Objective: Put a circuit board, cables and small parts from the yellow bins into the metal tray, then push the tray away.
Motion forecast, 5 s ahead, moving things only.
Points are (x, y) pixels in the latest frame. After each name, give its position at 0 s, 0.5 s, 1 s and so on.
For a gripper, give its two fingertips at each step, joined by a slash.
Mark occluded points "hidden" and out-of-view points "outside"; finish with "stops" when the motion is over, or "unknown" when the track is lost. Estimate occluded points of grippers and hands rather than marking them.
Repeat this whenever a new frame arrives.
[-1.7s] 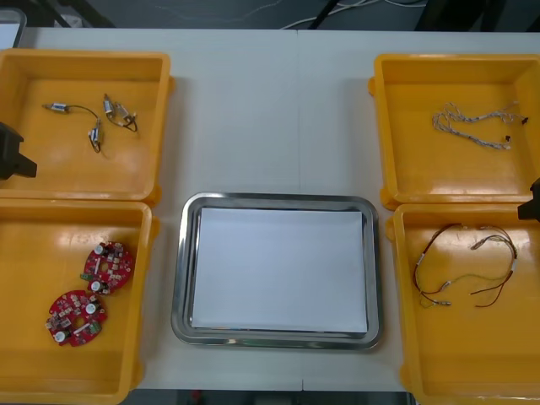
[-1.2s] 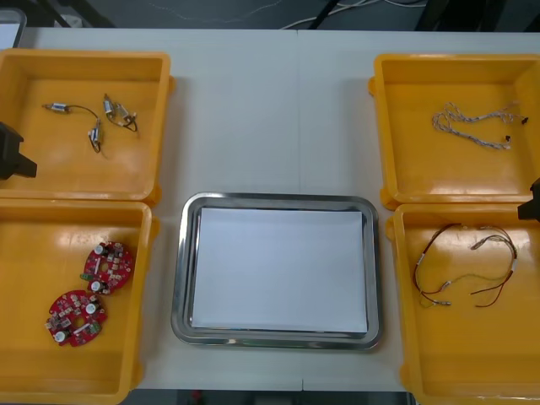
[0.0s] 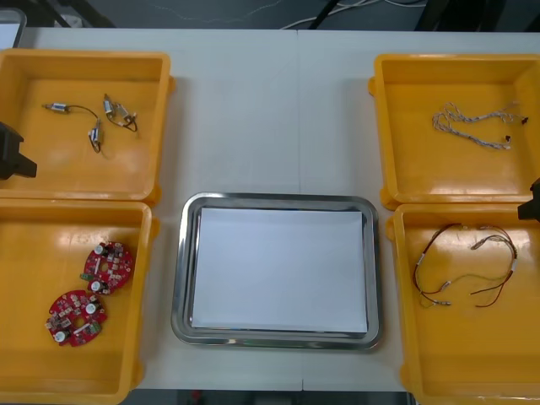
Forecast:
robot's left gripper: (33, 172)/outside (33, 172)/outside (33, 172)/outside (33, 184)/outside (16, 211)/outside outside (14, 267)/outside (37, 282)/(7, 284) (40, 308)/(10, 312) (53, 315)/(23, 319) (66, 312)/(37, 316)
robot's right gripper: (521, 215)/outside (521, 215)/outside (521, 215)/outside (525, 217)/outside (538, 215)/outside outside (525, 237)/outside (512, 249)/(532, 274) (500, 263)/(519, 289) (491, 270)/(510, 294) (486, 270)/(505, 295)

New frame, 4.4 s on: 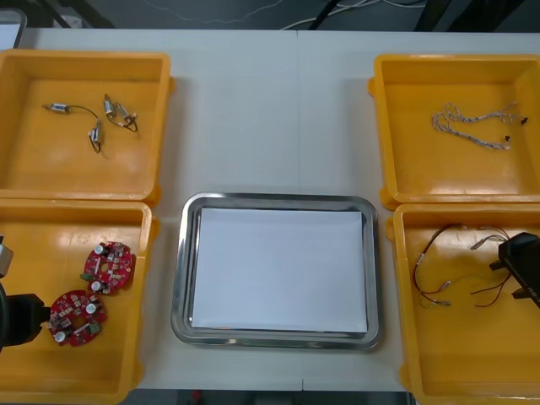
red, black and yellow cable: (497, 264) (497, 264) (497, 264) (496, 263) (495, 262) (495, 271) (495, 283) (493, 288) (490, 292) (487, 296) (486, 297)
robot's left gripper: (47, 313)/(16, 317) (66, 312)/(37, 316) (62, 319)/(32, 323) (75, 323)/(45, 328) (71, 331)/(41, 336) (61, 335)/(53, 336) (55, 334)/(55, 334) (64, 339)/(33, 344) (55, 343)/(22, 349) (69, 328)/(38, 333) (75, 328)/(45, 334)
robot's right gripper: (493, 269)/(512, 294) (486, 270)/(505, 295) (485, 271)/(503, 295) (486, 273)/(500, 291) (492, 281)/(492, 281) (501, 293)/(501, 293) (500, 305)/(501, 305) (494, 319)/(495, 319) (483, 303)/(506, 329) (485, 295)/(510, 319) (493, 293)/(521, 312)

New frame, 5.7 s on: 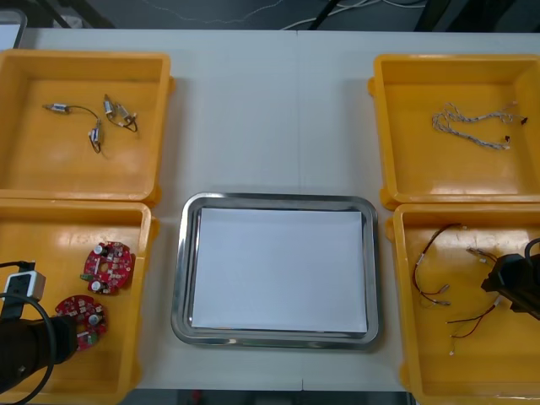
round red circuit board: (79, 323) (58, 302) (46, 298) (43, 299) (40, 296) (40, 296) (40, 296) (40, 296) (40, 296) (40, 296) (35, 295)
red, black and yellow cable: (486, 297) (486, 297) (486, 297) (489, 297) (500, 292) (517, 278) (520, 272) (503, 248) (486, 247) (472, 250) (471, 254)
robot's left gripper: (67, 332)/(57, 334) (45, 311)/(35, 313) (34, 306)/(25, 309) (29, 306)/(19, 308) (34, 304)/(12, 310) (31, 308)/(1, 314) (70, 282)/(44, 290) (59, 294)/(33, 303) (62, 298)/(37, 307) (69, 303)/(46, 310) (57, 305)/(47, 308)
robot's right gripper: (484, 289)/(509, 306) (486, 290)/(511, 307) (495, 294)/(499, 296) (497, 296)/(498, 296) (522, 289)/(523, 289) outside (534, 259)/(535, 259) (517, 230)/(518, 230) (498, 231)/(499, 231) (482, 238)/(482, 238) (489, 245)/(489, 245)

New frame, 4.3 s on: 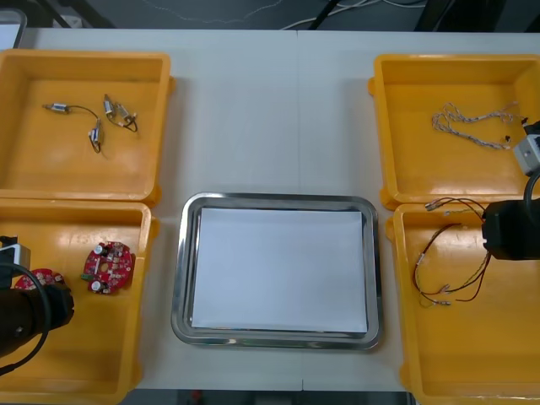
round red circuit board: (40, 296) (40, 296) (27, 294) (14, 291) (17, 272) (86, 219) (142, 226) (169, 248) (186, 263) (202, 276) (215, 285)
red, black and yellow cable: (473, 247) (469, 253) (473, 256) (476, 259) stops
robot's left gripper: (69, 302)/(46, 309) (61, 304)/(44, 309) (53, 306)/(50, 307) (33, 312)/(30, 313) (25, 292)/(22, 293) (95, 227)/(92, 227) (156, 249)/(153, 248) (178, 272)/(175, 272) (189, 287)/(186, 287) (205, 295)/(203, 295) (216, 306)/(214, 306)
robot's right gripper: (485, 233)/(485, 233) (484, 241)/(485, 241) (491, 246)/(492, 247) stops

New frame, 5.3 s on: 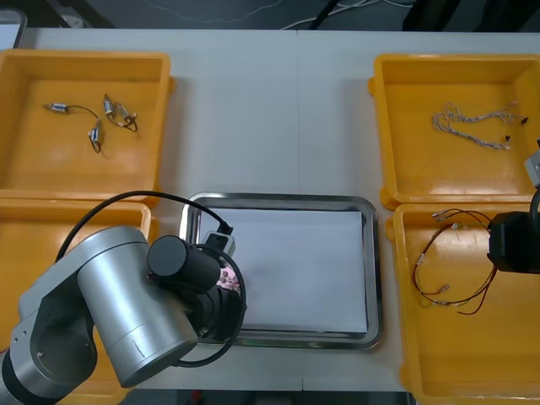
red, black and yellow cable: (478, 260) (478, 260) (478, 260) (478, 260) (478, 260) (476, 262) (429, 273) (384, 281) (355, 288) (329, 295) (312, 299)
robot's left gripper: (219, 310)/(217, 309) (222, 311)/(220, 311) (222, 312)/(220, 311) (233, 314)/(211, 308) (230, 309)/(202, 303) (217, 274)/(187, 272) (155, 219)/(125, 225) (97, 192)/(66, 203) (79, 184)/(48, 193) (73, 171)/(42, 176) (74, 131)/(45, 138)
robot's right gripper: (492, 247)/(493, 247) (492, 247)/(493, 247) (493, 247)/(493, 247) (493, 247)/(493, 247) (493, 247)/(493, 247) (490, 249)/(491, 249) (441, 259)/(441, 259) (385, 267)/(385, 267) (357, 281)/(357, 281) (336, 279)/(336, 278) (304, 293)/(304, 293)

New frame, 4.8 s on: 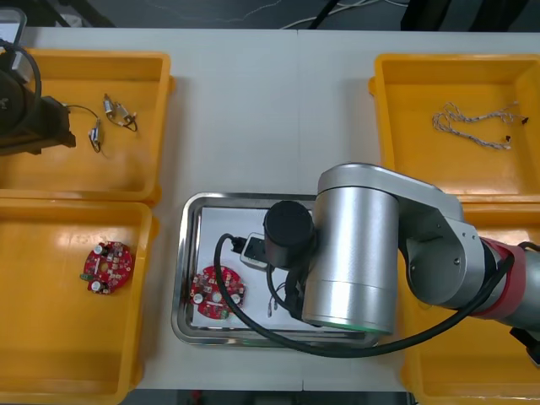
red, black and yellow cable: (314, 299) (310, 298) (305, 298) stops
small silver cylindrical part with wire: (95, 137) (95, 137) (95, 137) (95, 137) (95, 137) (95, 137) (99, 137) (98, 142) (92, 139) (74, 151) (62, 174)
robot's left gripper: (72, 145)/(41, 151) (78, 120)/(49, 126) (96, 117)/(69, 124) (102, 122)/(77, 128) (103, 126)/(78, 130) (113, 132)/(88, 137) (107, 136)/(98, 138) (105, 144)/(97, 145) (104, 136)/(95, 137) (84, 150)/(75, 152) (75, 164)/(65, 165)
robot's right gripper: (312, 285)/(312, 284) (301, 296)/(301, 296) (289, 291)/(289, 291) (289, 299)/(289, 296) (286, 311)/(292, 286) (286, 301)/(293, 276) (308, 261)/(322, 239) (350, 225)/(374, 214) (423, 206)/(450, 206) (477, 188)/(505, 194) (500, 187)/(528, 195)

